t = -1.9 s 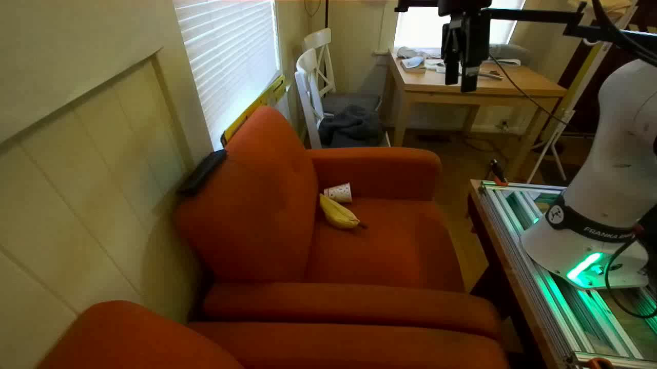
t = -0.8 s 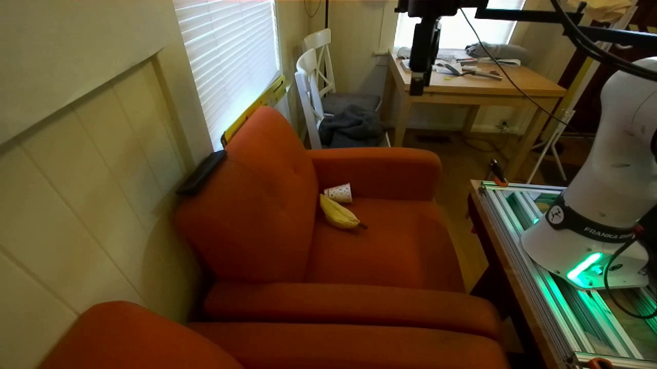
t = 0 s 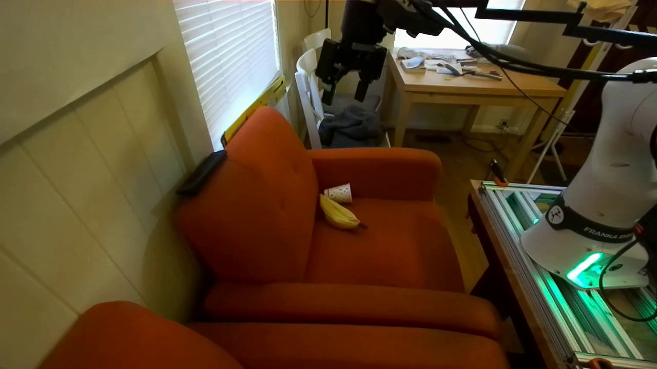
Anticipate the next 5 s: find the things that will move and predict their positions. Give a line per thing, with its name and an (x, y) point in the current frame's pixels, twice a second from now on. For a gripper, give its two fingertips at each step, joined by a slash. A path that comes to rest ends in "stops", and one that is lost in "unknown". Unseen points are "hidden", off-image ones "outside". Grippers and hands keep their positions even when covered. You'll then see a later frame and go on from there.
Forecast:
gripper: (357, 99)/(327, 103) (350, 94)/(319, 95) (321, 99)/(286, 94) (298, 110)/(264, 107) (281, 125)/(245, 124) (279, 128)/(244, 128) (279, 128)/(244, 128) (279, 128)/(244, 128) (279, 128)/(244, 128) (280, 128)/(244, 127) (283, 123)/(249, 122)

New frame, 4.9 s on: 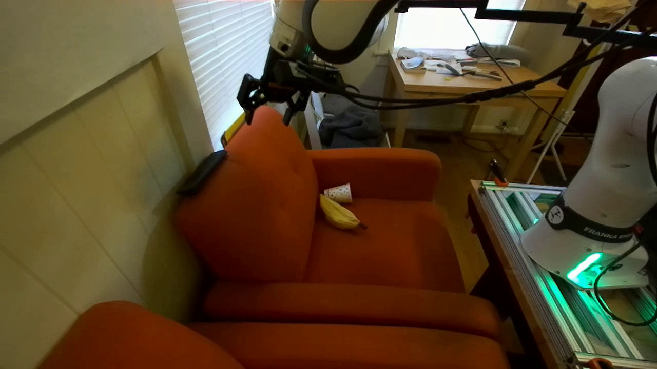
gripper: (284, 123)/(249, 122) (275, 127)/(242, 129) (265, 136)/(232, 140) (256, 143)/(224, 148) (252, 148)/(221, 154) (248, 151)/(217, 158) (241, 154)/(210, 161) (235, 158)/(204, 166) (224, 164)/(206, 169) (221, 164)/(207, 168) (227, 153)/(197, 161)

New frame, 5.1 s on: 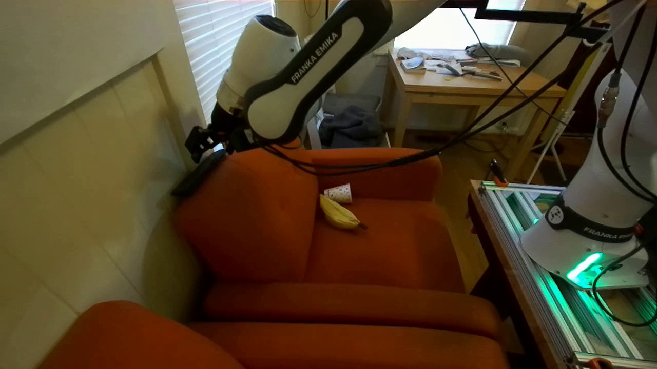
gripper: (227, 152)/(197, 159) (227, 148)/(198, 156) (231, 147)/(203, 156) (230, 149)/(203, 158) (228, 150)/(201, 160) (226, 151)/(199, 160) (219, 155)/(202, 160) (217, 156)/(202, 160) (218, 155)/(202, 159) (225, 142)/(212, 146) (228, 138)/(206, 148)

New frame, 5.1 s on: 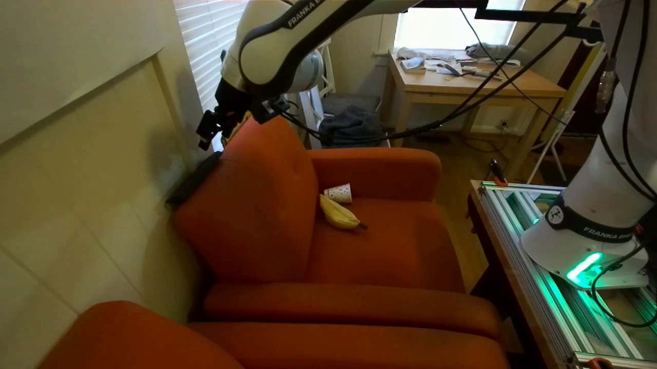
gripper: (225, 136)/(205, 148) (228, 137)/(213, 153) (229, 149)/(213, 168) (223, 157)/(205, 179) (223, 149)/(206, 176) (222, 156)/(207, 187) (221, 161)/(208, 195) (218, 165)/(205, 199) (210, 167)/(196, 202) (202, 169)/(187, 204) (193, 169)/(178, 205)

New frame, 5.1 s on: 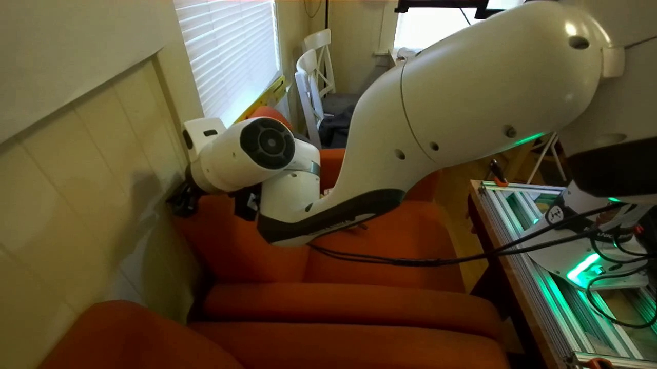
black remote control: (193, 179) (193, 179) (193, 177) (195, 170) (200, 166) (204, 164) (207, 162) (209, 161) (210, 160) (209, 161) (207, 164)
gripper: (193, 169)/(178, 204) (192, 167)/(178, 202) (184, 178)/(177, 200) (184, 174)/(179, 189) (187, 170)/(184, 179) (191, 172)/(191, 172) (203, 168)/(203, 168) (220, 161)/(220, 163) (218, 143)/(212, 164) (218, 144)/(208, 182) (207, 149)/(201, 187)

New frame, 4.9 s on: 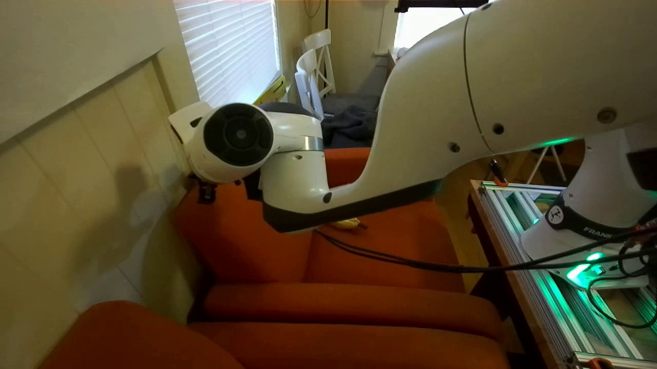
gripper: (210, 150)/(203, 188) (202, 146)/(198, 183) (193, 146)/(192, 182) (190, 142)/(194, 178) (182, 138)/(195, 173) (183, 137)/(197, 171) (192, 148)/(200, 165) (209, 154)/(209, 154) (216, 146)/(216, 147) (211, 140)/(209, 154) (211, 113)/(197, 144)

